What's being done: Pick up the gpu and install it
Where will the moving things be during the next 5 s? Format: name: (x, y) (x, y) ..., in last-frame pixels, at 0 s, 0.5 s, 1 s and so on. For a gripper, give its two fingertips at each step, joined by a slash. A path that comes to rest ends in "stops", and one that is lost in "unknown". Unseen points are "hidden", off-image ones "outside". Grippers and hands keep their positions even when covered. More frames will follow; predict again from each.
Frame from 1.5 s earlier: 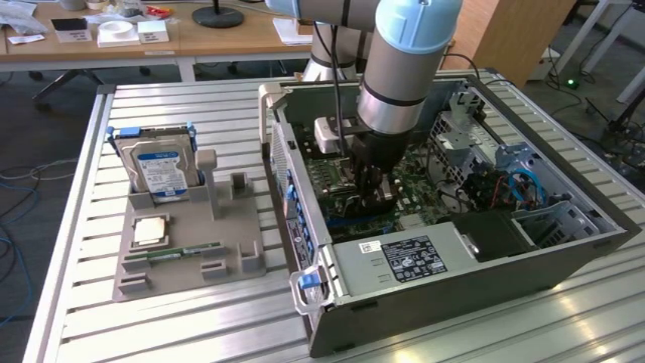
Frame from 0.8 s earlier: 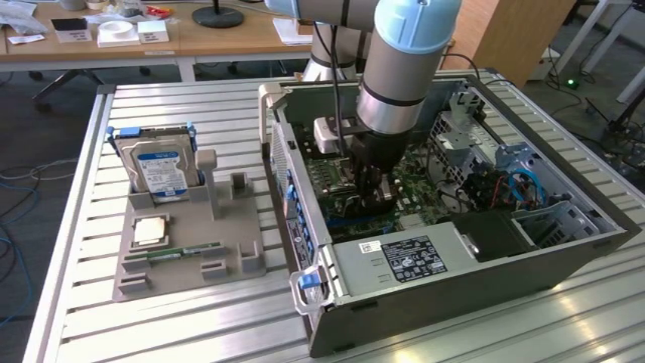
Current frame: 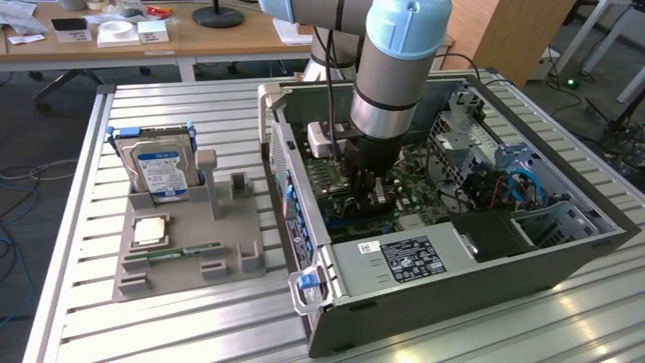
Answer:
gripper: (352, 205)/(355, 213) (352, 205)/(356, 213) (352, 205)/(355, 213) (351, 202)/(357, 216) (350, 197)/(359, 220) (350, 197)/(359, 220) (350, 195)/(359, 218) (352, 190)/(361, 213) (353, 185)/(362, 208) (355, 177)/(365, 201) (357, 171)/(366, 194)

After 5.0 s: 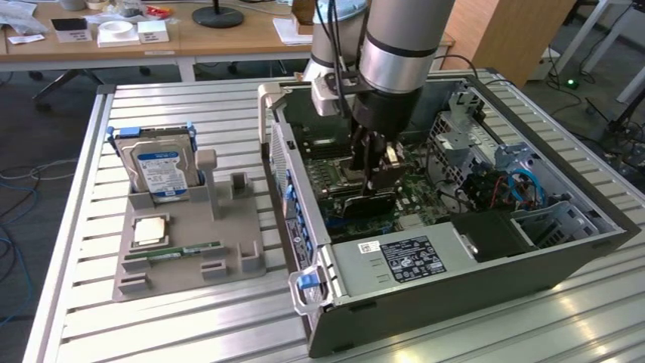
gripper: (357, 171)/(366, 194) (358, 166)/(368, 189) (359, 160)/(370, 184) (360, 160)/(370, 183) (360, 160)/(370, 183) (360, 160)/(370, 183) (361, 166)/(367, 179) stops

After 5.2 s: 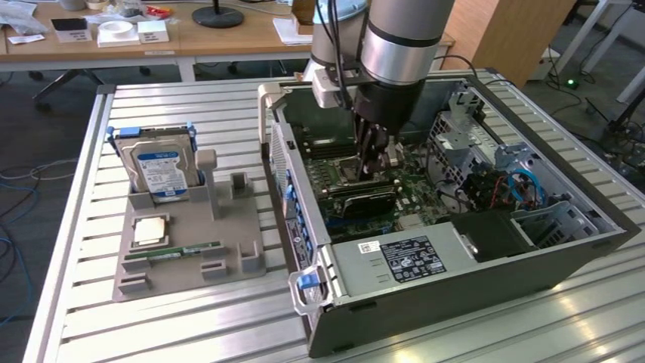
gripper: (363, 178)/(363, 178) (362, 180)/(362, 180) (365, 179)/(365, 180) (365, 181)/(365, 182) (364, 185)/(364, 185) (364, 184)/(364, 185) (363, 186)/(363, 186) (362, 188)/(362, 188) stops

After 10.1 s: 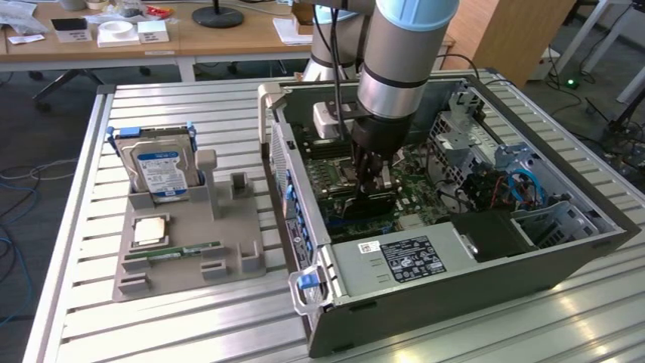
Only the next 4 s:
gripper: (360, 196)/(360, 196) (360, 196)/(360, 196) (360, 196)/(360, 196) (361, 193)/(361, 193) (362, 188)/(362, 189) (364, 181)/(364, 182) (366, 174)/(367, 174) stops

